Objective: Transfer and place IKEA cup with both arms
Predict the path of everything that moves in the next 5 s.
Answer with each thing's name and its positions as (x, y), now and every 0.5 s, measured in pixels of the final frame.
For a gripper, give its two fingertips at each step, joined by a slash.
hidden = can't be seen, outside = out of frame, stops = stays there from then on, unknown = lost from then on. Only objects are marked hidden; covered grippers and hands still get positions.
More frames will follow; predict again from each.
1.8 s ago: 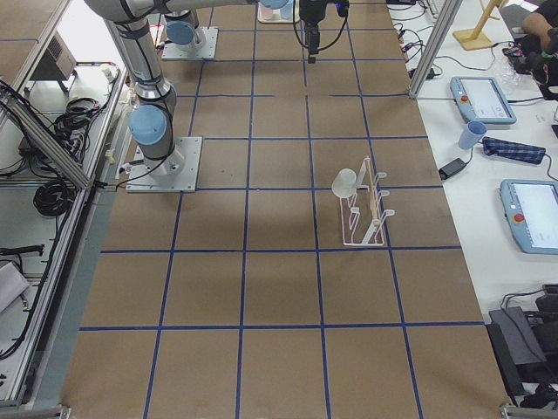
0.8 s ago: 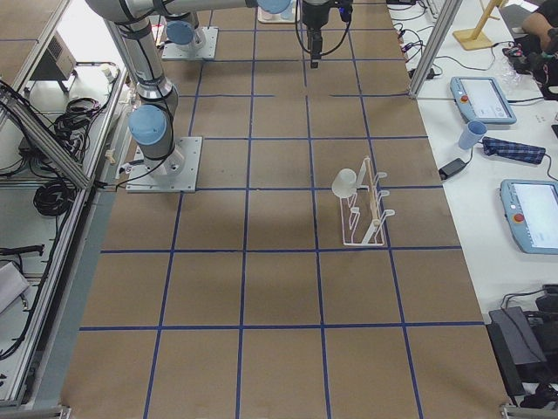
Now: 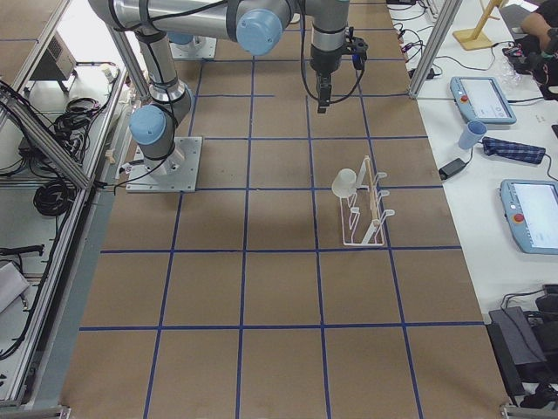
white plastic cup: (344, 183) (344, 183) (344, 183) (344, 183) (344, 183) (344, 183) (344, 183) (344, 179) (343, 174) (342, 169) (331, 155)
robot's right gripper: (321, 95)/(322, 116) (339, 125)/(340, 148) (342, 149)/(345, 172) (343, 158)/(347, 181) (343, 161)/(347, 184) (342, 164)/(346, 187) (342, 166)/(345, 188) (342, 169)/(345, 187) (343, 169)/(346, 185) (342, 160)/(345, 176) (326, 139)/(329, 155)

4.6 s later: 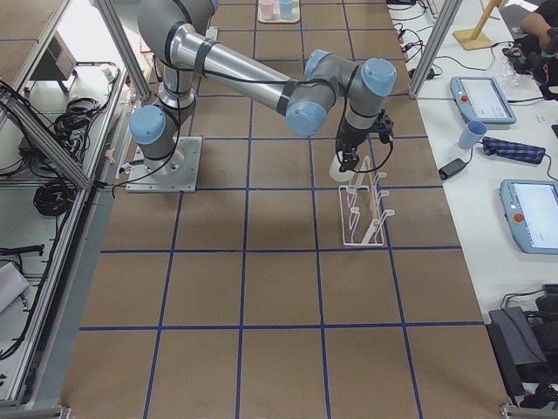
white plastic cup: (342, 168) (328, 151) (314, 134) hidden hidden hidden hidden hidden hidden hidden hidden
robot's left gripper: outside outside outside outside outside outside (297, 6)/outside (300, 11)/outside stops
robot's right gripper: (340, 155)/(343, 172) (321, 132)/(323, 148) (307, 118)/(309, 133) (304, 97)/(305, 115) (298, 55)/(295, 75) (303, 18)/(295, 38) outside/(294, 10) outside outside stops

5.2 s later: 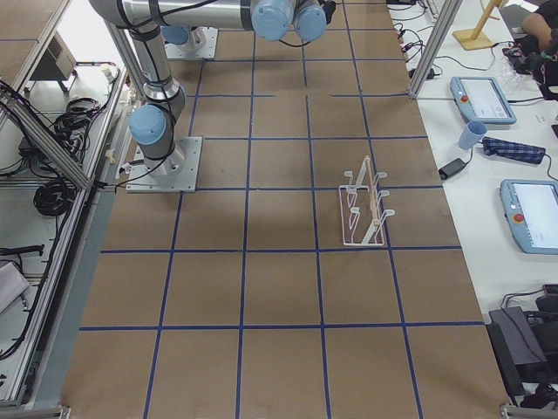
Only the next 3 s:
robot's left gripper: (298, 9)/outside (298, 2)/outside outside outside outside (297, 5)/(297, 4) (306, 11)/(306, 11)
robot's right gripper: outside outside outside outside outside outside outside/(282, 10)

